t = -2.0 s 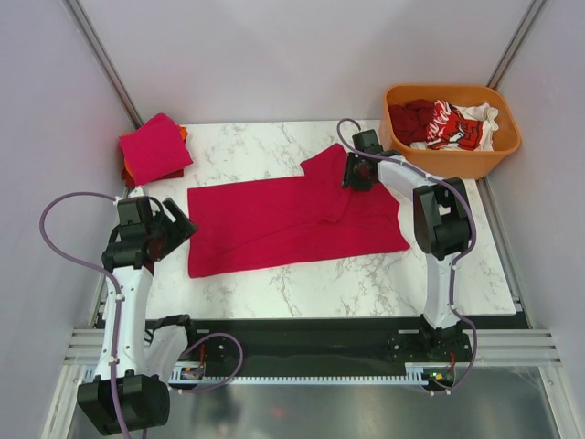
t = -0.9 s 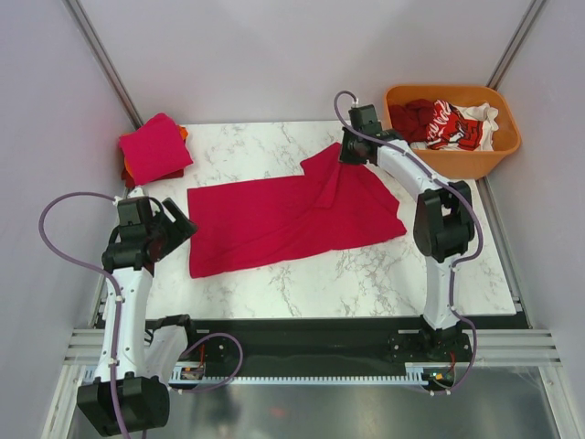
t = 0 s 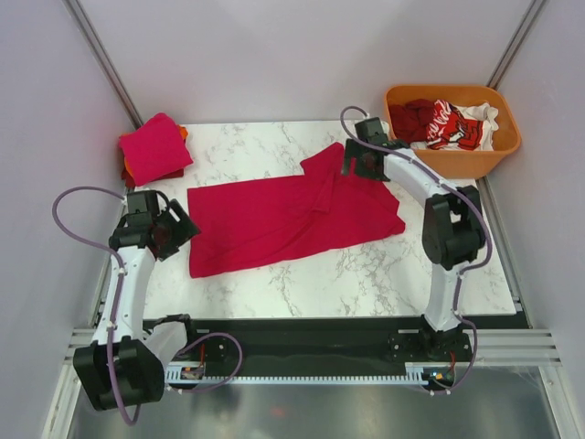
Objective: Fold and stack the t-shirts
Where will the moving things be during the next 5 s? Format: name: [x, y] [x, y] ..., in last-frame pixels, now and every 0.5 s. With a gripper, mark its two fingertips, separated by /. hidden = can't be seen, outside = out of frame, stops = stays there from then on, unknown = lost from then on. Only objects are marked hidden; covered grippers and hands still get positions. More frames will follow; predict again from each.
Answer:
crimson t-shirt: [295, 214] [295, 214] [295, 214] [295, 214] [304, 220] [308, 227] stops
robot's left gripper: [177, 248]/[198, 232] [193, 272]/[211, 256] [193, 287]/[210, 267] [197, 274]/[197, 274] [199, 263]/[199, 263] [195, 276]/[214, 252] [178, 232]/[205, 217] [181, 243]/[208, 229] [181, 243]/[208, 229] [187, 233]/[212, 220] [204, 195]/[223, 188]
robot's right gripper: [349, 174]/[377, 178] [378, 229]/[405, 239] [383, 223]/[403, 233] [389, 230]/[389, 230] [399, 246]/[399, 246] [393, 243]/[416, 260] [350, 145]/[374, 151] [350, 158]/[371, 160] [354, 165]/[363, 167] [358, 168]/[359, 168] [355, 176]/[355, 176]

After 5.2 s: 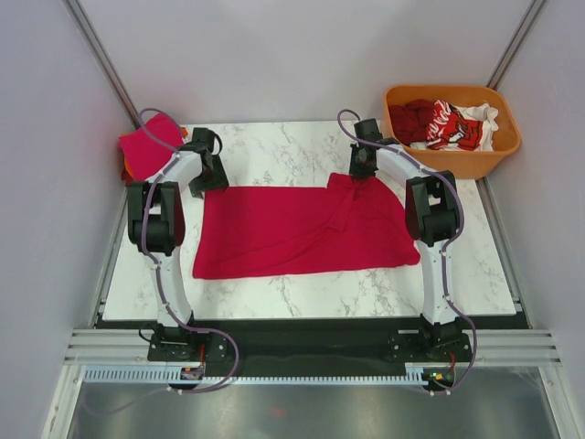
crimson t-shirt: [308, 228] [307, 228] [306, 228] [305, 228] [303, 231] [303, 240] [303, 247] [305, 249] [305, 250] [299, 247] [299, 243]
robot's left gripper: [203, 196]/[222, 190] [204, 190]/[220, 185] [213, 187]/[213, 187] [208, 189]/[208, 189] [200, 196]/[200, 196] [195, 217]/[195, 217] [194, 243]/[194, 243] [175, 255]/[203, 247] [183, 247]/[207, 239] [201, 246]/[203, 245] [207, 269]/[210, 267]
robot's right gripper: [354, 177]/[354, 177] [353, 179]/[353, 179] [354, 179]/[354, 179] [360, 165]/[360, 165] [365, 185]/[365, 185] [375, 200]/[375, 200] [382, 227]/[382, 227] [378, 239]/[408, 248] [379, 233]/[406, 246] [383, 241]/[387, 244] [364, 193]/[385, 203]

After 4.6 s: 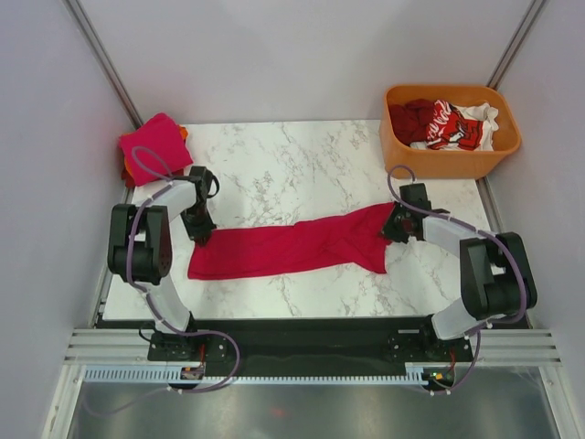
crimson t-shirt: [297, 246] [300, 241] [299, 242] [299, 242] [298, 243] [296, 243] [291, 243] [282, 230] [279, 216] [285, 216] [286, 216]
robot's left gripper: [203, 246]/[203, 246] [206, 280]/[224, 266] [210, 277]/[227, 262] [211, 276]/[227, 262] [212, 275]/[227, 262] [217, 273]/[222, 268] [221, 274]/[222, 274] [231, 281]/[231, 281] [257, 293]/[257, 293] [287, 288]/[287, 288] [282, 305]/[300, 292]
robot's right gripper: [380, 235]/[380, 235] [369, 197]/[395, 207] [378, 228]/[397, 236] [382, 234]/[382, 234] [379, 209]/[379, 209] [365, 187]/[390, 198] [368, 215]/[382, 220] [334, 178]/[334, 178] [302, 146]/[302, 146] [302, 141]/[323, 146] [336, 187]/[360, 191]

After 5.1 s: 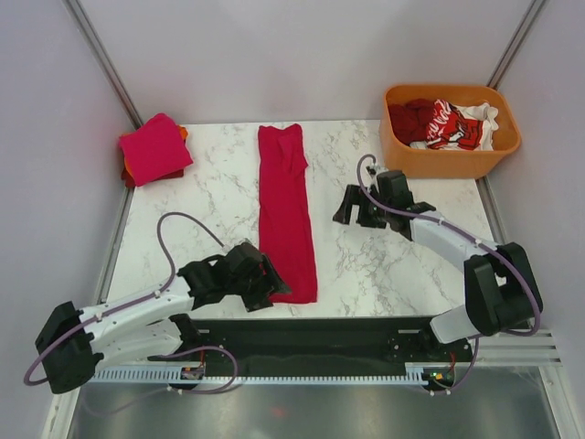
crimson t-shirt: [286, 216] [286, 216] [286, 216] [286, 218] [285, 225] [284, 206] [283, 198] [282, 195] stops
robot's left gripper: [272, 302]/[290, 290] [250, 282]/[265, 274] [252, 297]/[266, 290] [264, 294]/[264, 294] [266, 311]/[266, 311] [276, 273]/[276, 273] [261, 228]/[261, 228] [260, 208]/[260, 208] [240, 194]/[260, 184] [242, 226]/[263, 219] [258, 247]/[275, 241]
robot's right gripper: [334, 217]/[358, 220] [327, 281]/[346, 282] [305, 299]/[319, 298] [309, 295]/[309, 295] [321, 304]/[321, 304] [308, 249]/[308, 249] [308, 211]/[308, 211] [306, 197]/[306, 197] [304, 173]/[328, 173] [308, 207]/[330, 209] [286, 201]/[292, 202]

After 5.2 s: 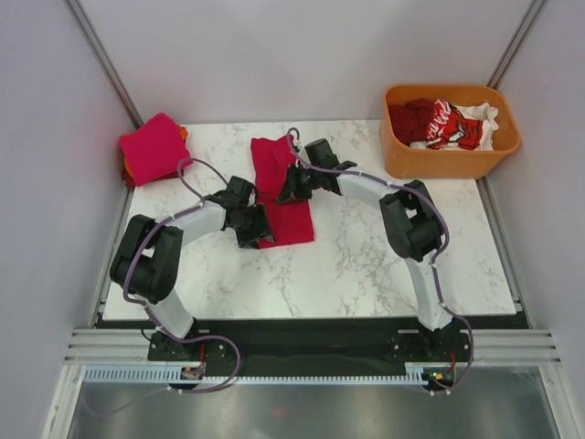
crimson t-shirt: [282, 192] [282, 192] [282, 192] [282, 192] [282, 192] [282, 192] [282, 192] [282, 192] [282, 193] [284, 202] [287, 206]
robot's left gripper: [260, 247]/[275, 241] [261, 247]/[274, 242] [252, 255]/[272, 249] [248, 255]/[267, 249] [249, 246]/[267, 240] [252, 246]/[268, 241] [253, 242]/[268, 236] [252, 244]/[267, 239] [257, 242]/[266, 238] [263, 244]/[263, 244] [265, 269]/[265, 269]
robot's right gripper: [277, 203]/[279, 203] [266, 181]/[269, 182] [300, 187]/[317, 188] [313, 233]/[331, 232] [308, 238]/[318, 237] [299, 241]/[315, 240] [305, 237]/[316, 237] [310, 236]/[310, 236] [310, 236]/[310, 236] [311, 241]/[311, 241] [321, 269]/[321, 269]

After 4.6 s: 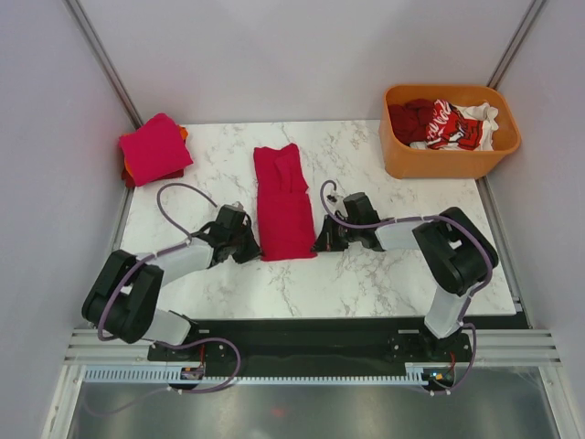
crimson t-shirt: [284, 204] [288, 206] [290, 207] [289, 199] [288, 194] stops
robot's left gripper: [263, 253]/[263, 253] [264, 265]/[264, 265] [267, 228]/[267, 228] [265, 187]/[265, 187] [267, 168]/[276, 162] [249, 151]/[266, 140] [252, 198]/[264, 191] [263, 202]/[275, 197] [282, 209]/[283, 208] [277, 212]/[278, 211] [280, 199]/[280, 199]
robot's right gripper: [313, 251]/[313, 251] [321, 261]/[321, 261] [316, 222]/[316, 222] [313, 188]/[313, 188] [301, 165]/[320, 169] [305, 155]/[322, 158] [268, 172]/[268, 172] [272, 178]/[272, 178] stops

